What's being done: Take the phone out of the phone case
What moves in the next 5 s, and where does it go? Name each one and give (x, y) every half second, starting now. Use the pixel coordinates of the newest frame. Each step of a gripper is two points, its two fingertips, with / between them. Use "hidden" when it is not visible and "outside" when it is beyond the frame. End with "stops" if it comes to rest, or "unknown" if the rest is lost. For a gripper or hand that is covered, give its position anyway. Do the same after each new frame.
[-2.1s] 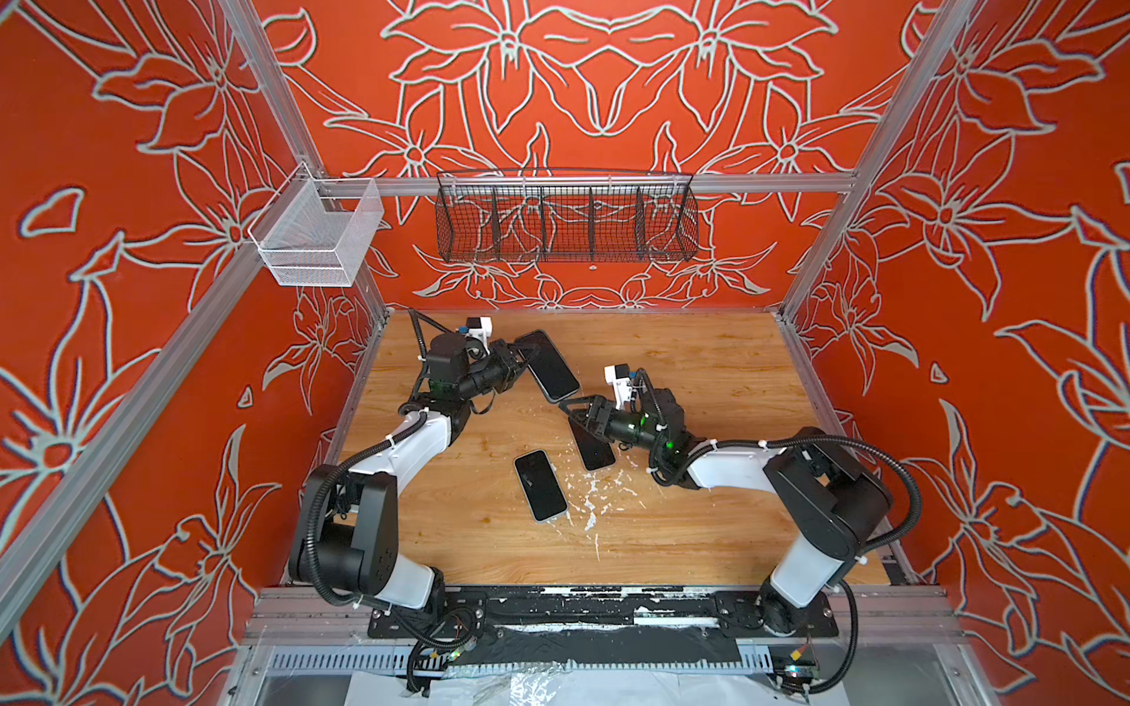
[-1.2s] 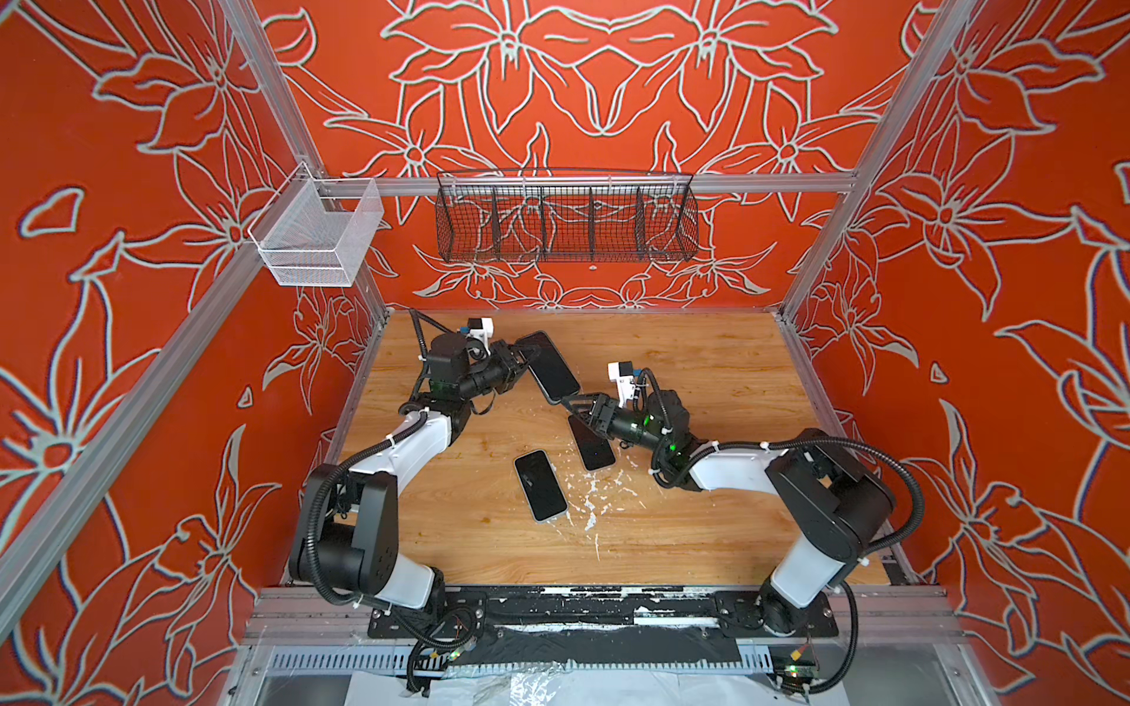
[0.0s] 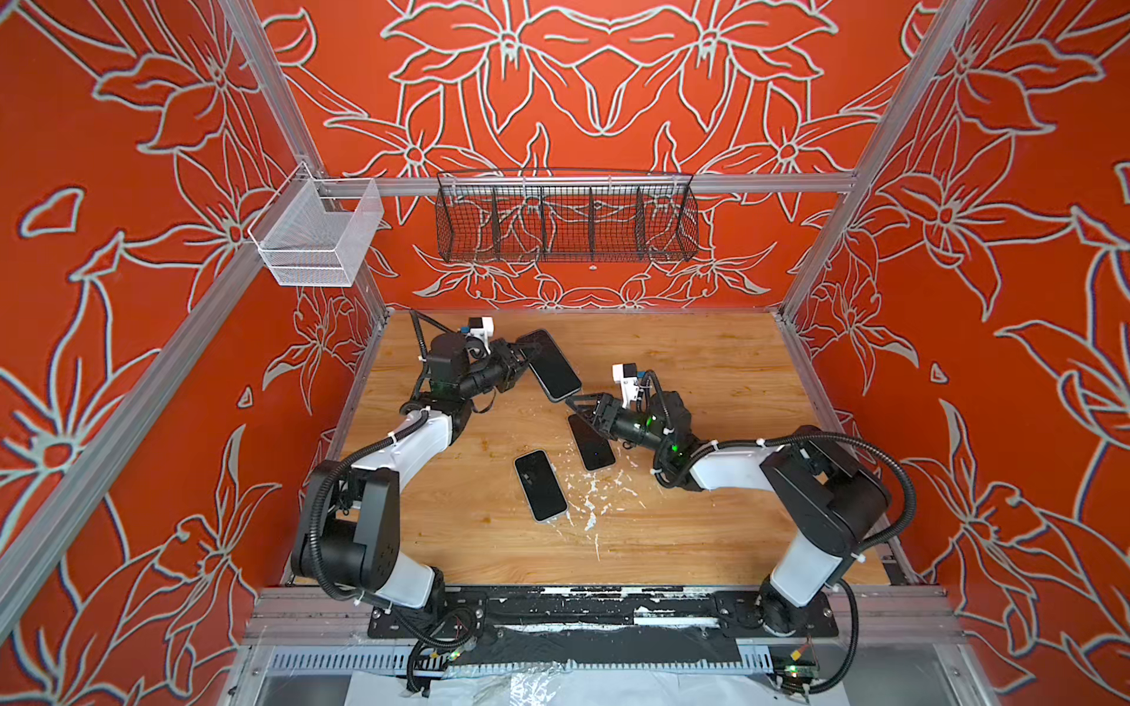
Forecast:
right gripper: (567, 399)/(579, 418) (569, 399)/(579, 417) (567, 397)/(579, 417) (572, 397)/(580, 416) (576, 397)/(581, 415) (577, 397)/(581, 414) (576, 394)/(579, 411) (577, 393)/(579, 410) (580, 390)/(581, 407) (585, 388)/(583, 403) (589, 385)/(584, 399)

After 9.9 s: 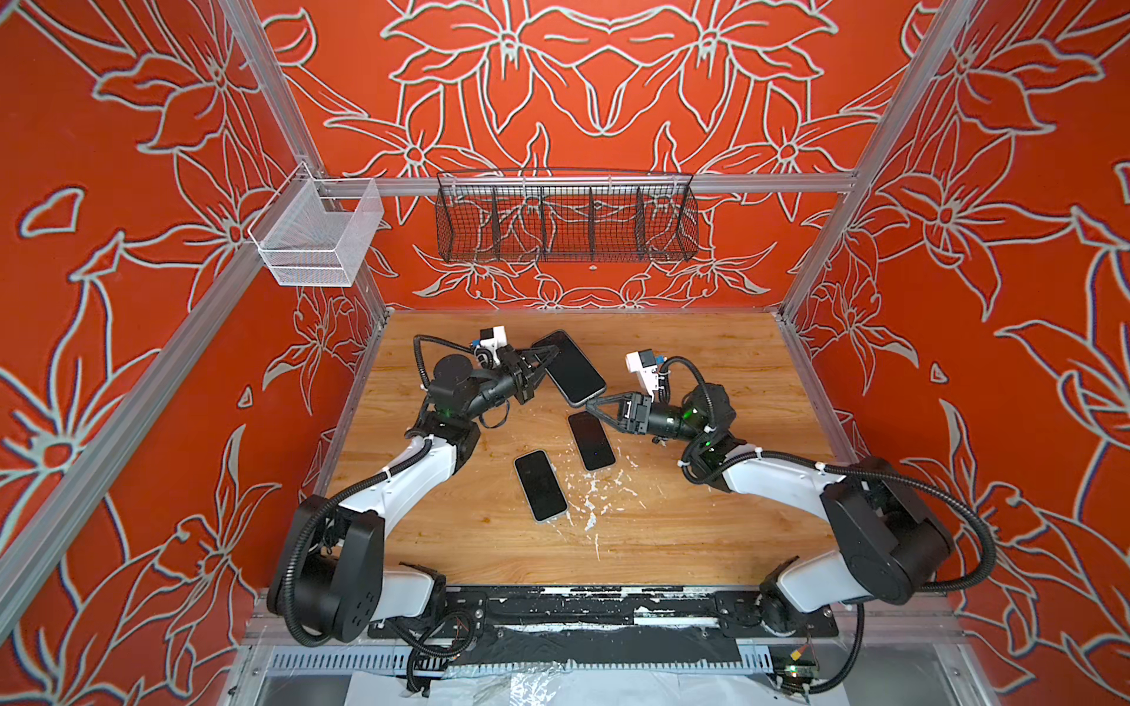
dark-screened smartphone: (570, 367) (571, 368) (574, 369) (579, 373) (581, 376) (581, 378) stops
black phone case: (570, 369) (571, 370) (574, 371) (579, 375) (581, 378) (581, 380) stops
right gripper: (593, 399)/(591, 409) (595, 397)/(592, 409) (601, 393)/(597, 407) (611, 388)/(605, 404) stops

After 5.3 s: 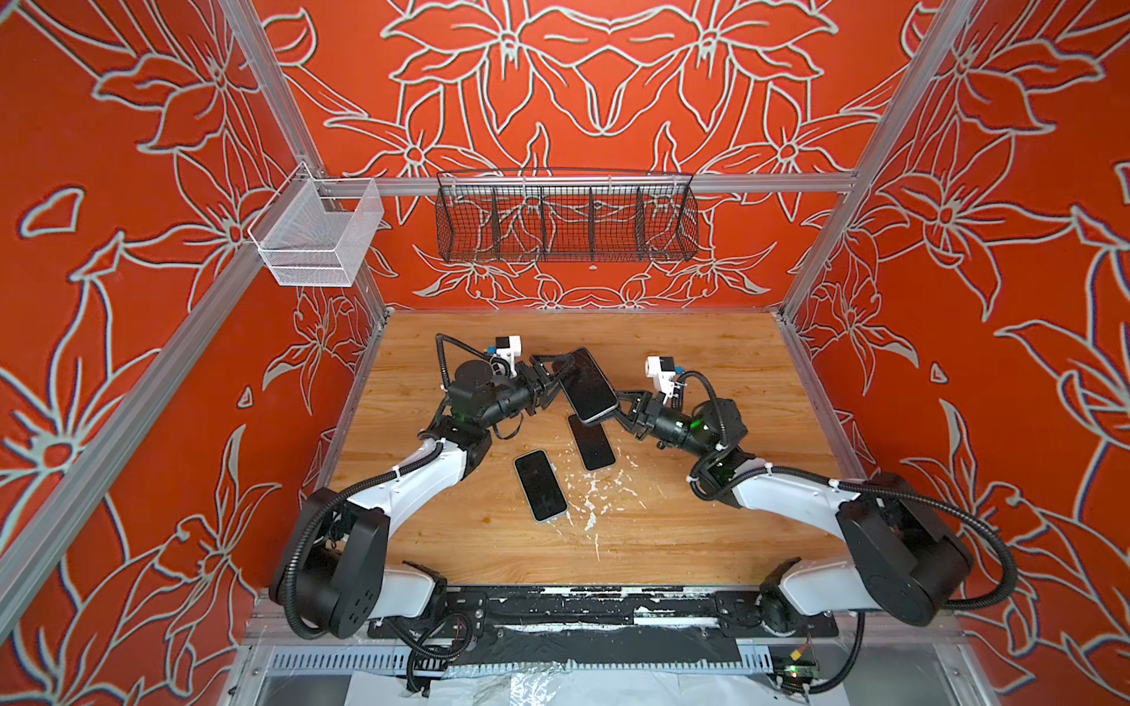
left gripper: (576, 357)/(567, 379) (567, 368)/(561, 396) (575, 385)/(569, 417) (584, 385)/(581, 417) (584, 378)/(581, 410) (586, 374)/(583, 408) (594, 379)/(592, 411) stops

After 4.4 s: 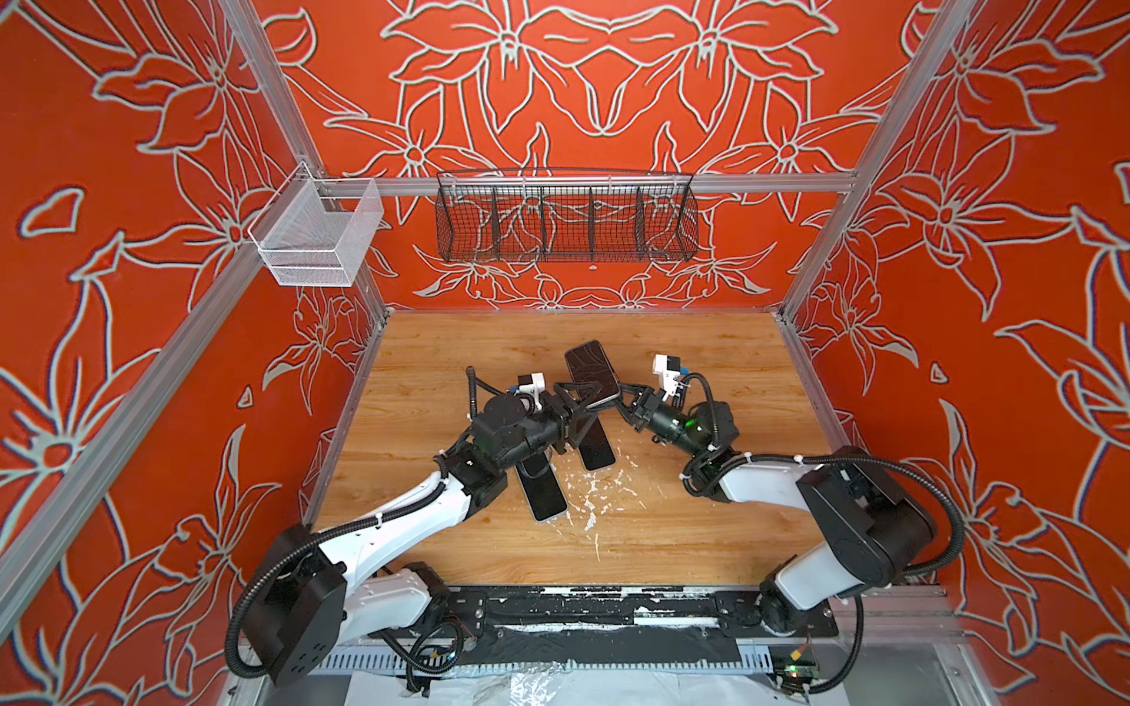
right gripper: (621, 385)/(616, 402) (620, 384)/(616, 401) (620, 383)/(616, 401) (620, 383)/(616, 401) (622, 387)/(619, 403) (625, 390)/(621, 406) (627, 392)/(624, 409) (629, 394)/(625, 412) (631, 398)/(626, 414) (633, 403)/(628, 419) (628, 408)/(623, 423)

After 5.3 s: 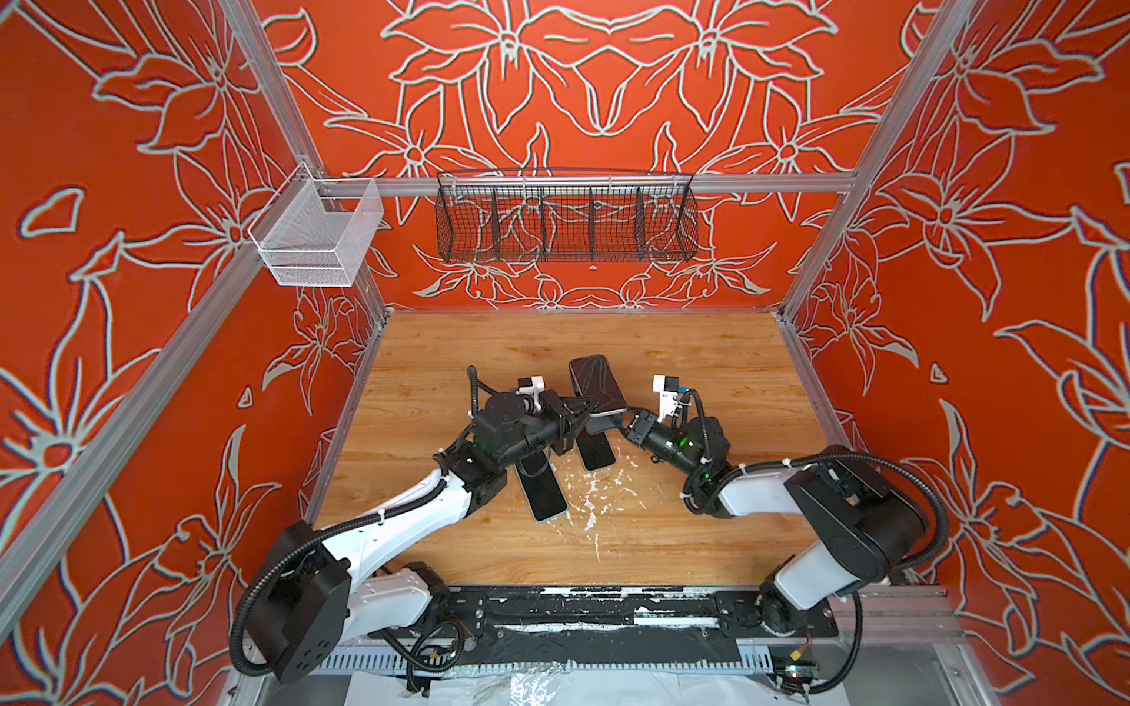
dark-screened smartphone: (597, 385) (602, 383) (608, 379) (610, 383) (614, 381) (619, 377) (626, 384) (635, 390) (640, 390) stops
black phone case: (599, 394) (602, 395) (624, 399) (660, 396) (681, 393) stops
left gripper: (590, 402)/(588, 415) (593, 399)/(591, 411) (603, 395)/(598, 407) (604, 398)/(599, 410) (607, 395)/(601, 408) (611, 389)/(606, 403) (620, 395)/(614, 406) (631, 399)/(624, 409) stops
right gripper: (625, 411)/(620, 425) (629, 413)/(623, 427) (645, 416)/(641, 430) (679, 410)/(675, 423) (698, 399)/(695, 412) (701, 393)/(700, 407) (705, 394)/(706, 410) (709, 395)/(714, 415) (707, 413)/(716, 436) (706, 425)/(716, 450) (704, 427)/(715, 452)

